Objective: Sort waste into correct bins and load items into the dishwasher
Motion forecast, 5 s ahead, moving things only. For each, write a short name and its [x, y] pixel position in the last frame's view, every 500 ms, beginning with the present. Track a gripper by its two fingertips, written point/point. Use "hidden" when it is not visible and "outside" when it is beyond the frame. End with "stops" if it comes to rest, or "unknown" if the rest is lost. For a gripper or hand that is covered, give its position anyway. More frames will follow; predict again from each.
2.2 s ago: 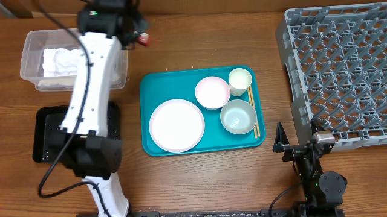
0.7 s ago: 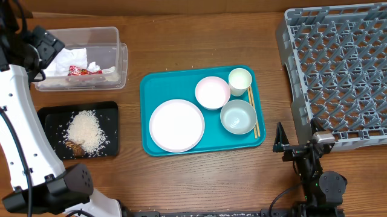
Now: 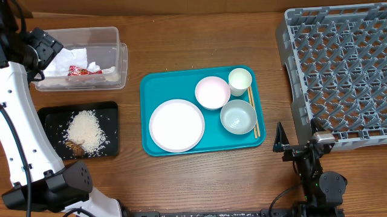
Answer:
gray bowl: [238, 117] [238, 117] [238, 117] [238, 117] [238, 117] [238, 117] [238, 117] [238, 117] [238, 117] [241, 120] [246, 127]
robot's right gripper: [279, 123]/[311, 119] [251, 179]/[258, 144] [273, 158]/[277, 132] [273, 113]/[299, 114] [234, 123]/[265, 123] [211, 119]/[238, 116] [212, 122]/[230, 119] [215, 123]/[229, 120] [216, 125]/[230, 123] [223, 126]/[226, 125] [230, 129]/[230, 129]

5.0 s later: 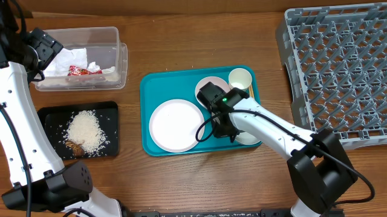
gray bowl: [247, 128] [268, 97] [344, 41] [352, 18] [361, 19] [370, 36] [378, 50] [381, 60] [382, 67] [382, 73] [382, 77]
robot's right gripper: [231, 130]/[231, 130] [230, 99]/[230, 99] [338, 33]/[338, 33] [355, 12]/[355, 12] [367, 14]/[367, 14] outside outside outside outside outside outside

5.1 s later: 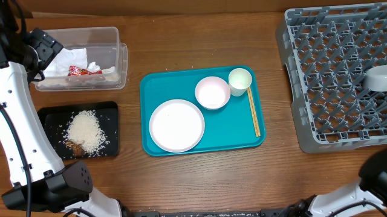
robot's right gripper: outside outside outside outside [302, 56]/[312, 71] [207, 113]/[229, 111] [183, 129]/[211, 127] [192, 135]/[212, 136] [195, 132]/[208, 134] [198, 135]/[205, 136] [204, 133]/[204, 133]

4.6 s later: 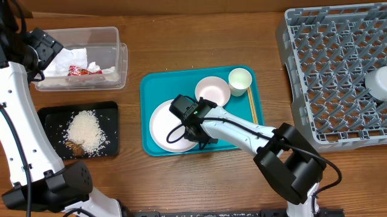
pale pink plate: [177, 125] [178, 125] [210, 78] [311, 9] [308, 19] [306, 28] stops
robot's right gripper: [201, 136]/[205, 137] [203, 131]/[203, 131] [242, 72]/[242, 72] [361, 17]/[361, 17] [349, 29]/[349, 29] [320, 30]/[342, 34] [287, 19]/[321, 28] [213, 77]/[239, 80] [192, 102]/[215, 100] [190, 108]/[214, 105] [191, 114]/[207, 111]

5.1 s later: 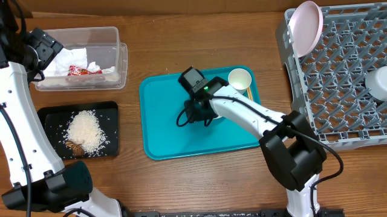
pink bowl: [215, 102] [207, 114] [207, 114] [240, 94] [352, 47] [374, 61] [357, 69] [355, 77] [359, 89] [363, 103] [365, 113]
robot's right gripper: [191, 117]/[203, 115] [190, 126]/[194, 125] [190, 121]/[190, 121] [199, 100]/[199, 100] [358, 24]/[358, 24] [378, 56]/[378, 56] [363, 57]/[363, 57] [357, 65]/[357, 65] [370, 77]/[369, 79] [377, 83]/[377, 86] outside

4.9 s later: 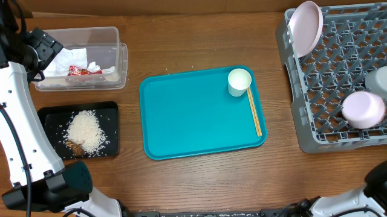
pale green cup: [239, 82] [239, 82] [239, 82] [239, 82] [239, 82] [240, 85] [261, 65] hidden hidden hidden hidden
robot's right gripper: outside outside [300, 60]/[313, 70] [232, 67]/[245, 67] [223, 81]/[232, 81] [228, 87]/[230, 87] [237, 68]/[237, 68] [365, 29]/[365, 29] outside outside outside

